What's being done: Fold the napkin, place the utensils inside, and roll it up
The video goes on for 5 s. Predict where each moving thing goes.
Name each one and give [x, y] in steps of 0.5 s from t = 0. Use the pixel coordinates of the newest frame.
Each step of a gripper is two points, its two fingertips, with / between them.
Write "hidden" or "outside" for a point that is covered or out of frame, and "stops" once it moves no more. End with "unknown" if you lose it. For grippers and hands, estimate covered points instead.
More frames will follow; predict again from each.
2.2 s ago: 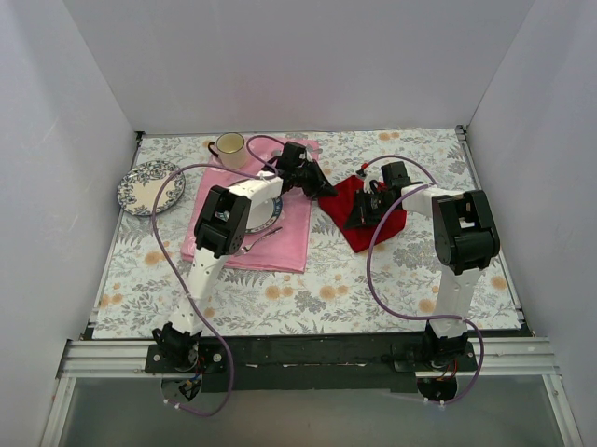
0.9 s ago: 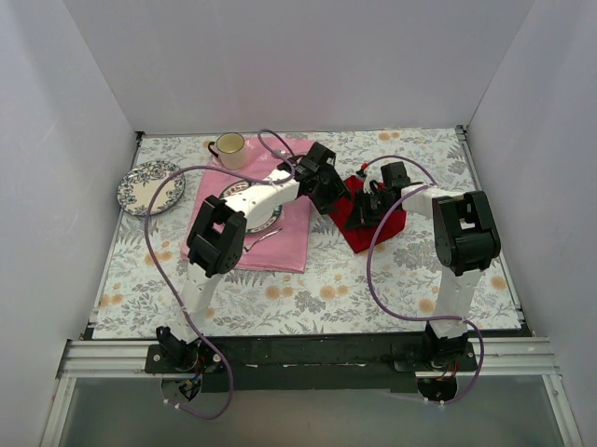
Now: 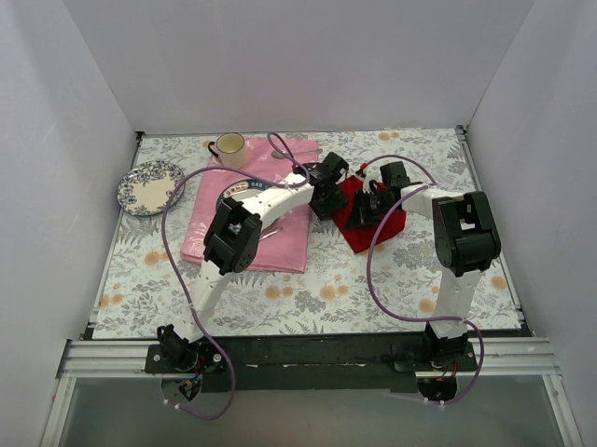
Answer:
robot's left gripper: [329, 217]/[340, 209] [326, 215]/[338, 206] [328, 215]/[333, 211] [331, 214]/[335, 211] [334, 215]/[337, 212] [333, 215]/[336, 212] [333, 215]/[336, 213] [334, 216]/[337, 213] [333, 218]/[338, 213] [322, 208]/[342, 200] [327, 227]/[341, 222]
robot's right gripper: [346, 228]/[346, 228] [347, 228]/[347, 228] [347, 228]/[347, 228] [348, 227]/[350, 226] [353, 229]/[365, 224] [339, 228]/[351, 224] [336, 229]/[346, 226] [341, 228]/[348, 227] [342, 228]/[346, 227] [338, 230]/[339, 230] [346, 236]/[346, 237]

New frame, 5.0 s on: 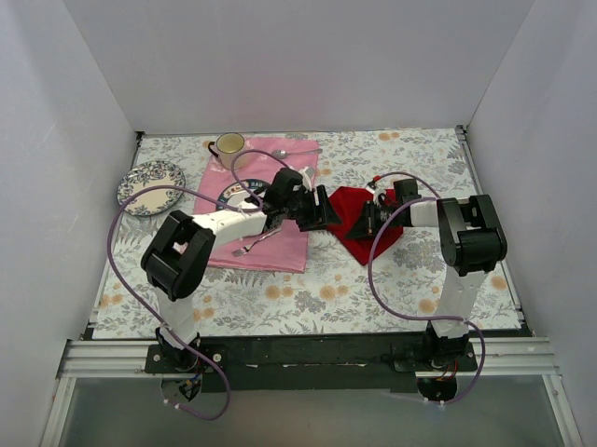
robot's left gripper: [327, 227]/[341, 222] [321, 236]/[334, 225] [327, 228]/[337, 218] [331, 223]/[334, 220] [331, 223]/[334, 221] [330, 225]/[333, 223] [331, 227]/[334, 225] [330, 228]/[333, 225] [319, 229]/[332, 219] [317, 211]/[335, 204] [336, 216]/[345, 212]
robot's right gripper: [346, 236]/[346, 237] [349, 237]/[349, 237] [348, 237]/[348, 237] [350, 235]/[350, 235] [349, 234]/[352, 234] [341, 227]/[354, 220] [335, 242]/[348, 233] [343, 238]/[345, 237] [340, 235]/[343, 234] [336, 232]/[337, 231] [341, 231]/[342, 232]

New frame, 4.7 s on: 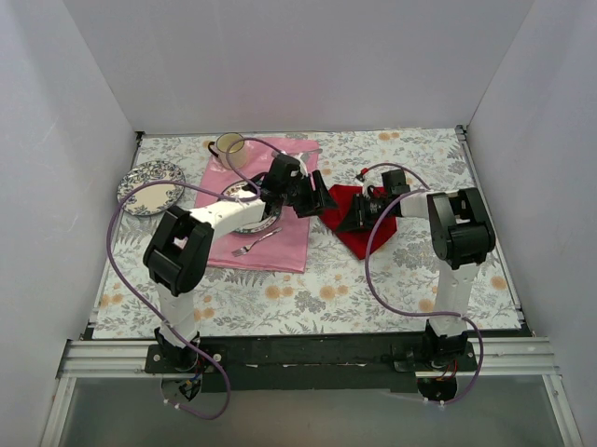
robot's left gripper: [324, 212]/[338, 207] [338, 217]/[345, 212] [344, 206]/[349, 202] [343, 212]/[347, 209] [343, 214]/[347, 211] [344, 214]/[347, 211] [343, 215]/[346, 212] [331, 198]/[342, 190] [319, 218]/[336, 206] [327, 227]/[340, 218] [325, 225]/[342, 218]
robot's right gripper: [337, 231]/[338, 231] [342, 232]/[343, 233] [342, 232]/[343, 233] [343, 232]/[344, 233] [350, 222]/[357, 223] [341, 231]/[353, 225] [348, 238]/[353, 235] [341, 234]/[341, 234] [340, 239]/[340, 239] [340, 242]/[340, 242] [343, 235]/[343, 235]

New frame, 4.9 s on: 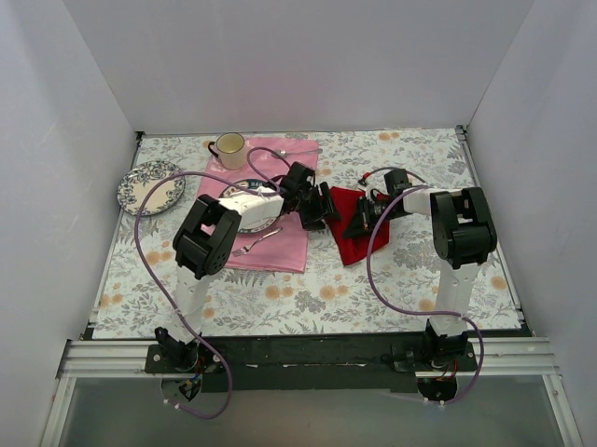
red napkin: [358, 222] [357, 219] [356, 217] [354, 215] [354, 213] [354, 213] [354, 213] [354, 213] [348, 219] [340, 230] [341, 232]
robot's left gripper: [325, 226]/[341, 219] [345, 208]/[349, 205] [339, 210]/[340, 209] [336, 208]/[338, 207] [335, 209]/[336, 208] [334, 208]/[335, 207] [334, 208]/[335, 207] [334, 208]/[335, 207] [340, 212]/[341, 212] [339, 203]/[351, 196] [320, 199]/[336, 190]
robot's right gripper: [343, 236]/[343, 236] [343, 233]/[343, 233] [343, 232]/[343, 232] [355, 222]/[360, 223] [371, 229]/[373, 229] [359, 216]/[370, 213] [330, 235]/[340, 226] [335, 234]/[342, 229] [338, 237]/[340, 236] [330, 247]/[331, 247] [329, 250]/[331, 251]

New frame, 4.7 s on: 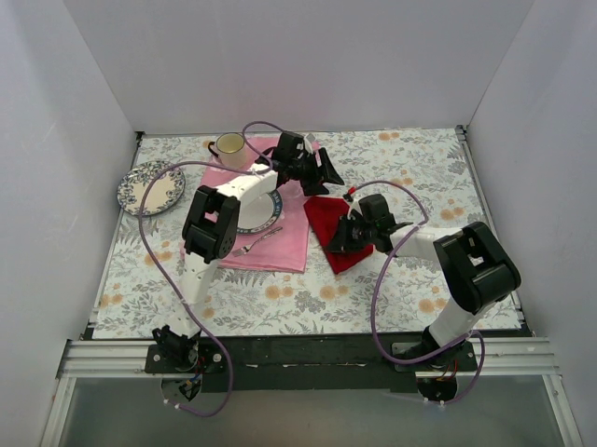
red napkin: [339, 232] [342, 233] [346, 233] [348, 230] [352, 228] [355, 231] [354, 229] [354, 224] [348, 224] [345, 226] [353, 231]
robot's left gripper: [330, 193]/[344, 184] [314, 212]/[331, 203] [312, 233]/[329, 222] [320, 227]/[332, 219] [329, 221]/[331, 220] [332, 226]/[334, 224] [330, 226]/[332, 224] [330, 222]/[332, 220] [320, 220]/[335, 212] [313, 218]/[329, 208] [327, 219]/[347, 212]
robot's right gripper: [328, 249]/[329, 249] [330, 250]/[331, 251] [337, 251]/[338, 251] [338, 248]/[339, 249] [346, 241]/[350, 241] [330, 235]/[345, 223] [340, 243]/[349, 235] [346, 235]/[346, 235] [340, 235]/[341, 234] [333, 236]/[334, 236] [345, 243]/[346, 243]

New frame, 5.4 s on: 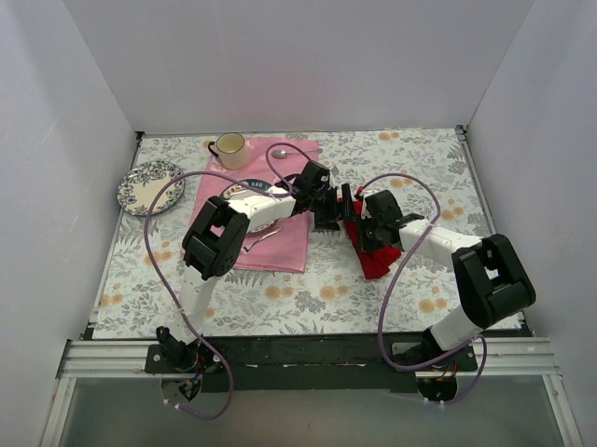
red napkin: [372, 237] [383, 239] [388, 239] [385, 239] [381, 239] [378, 238] [374, 237] [370, 237] [368, 236] [368, 232] [360, 226]
robot's left gripper: [339, 228]/[359, 223] [349, 225]/[366, 218] [354, 232]/[371, 225] [362, 228]/[365, 228] [360, 229]/[362, 229] [352, 229]/[354, 228] [349, 227]/[351, 226] [347, 226]/[349, 225] [346, 227]/[348, 225] [345, 227]/[347, 225] [336, 224]/[350, 215]
robot's right gripper: [361, 246]/[362, 246] [378, 247]/[379, 247] [374, 248]/[375, 247] [371, 247]/[373, 247] [375, 222]/[384, 221] [388, 239]/[388, 239] [394, 236]/[395, 236] [347, 232]/[364, 221] [346, 248]/[358, 238] [356, 238]/[357, 237] [349, 237]/[349, 236]

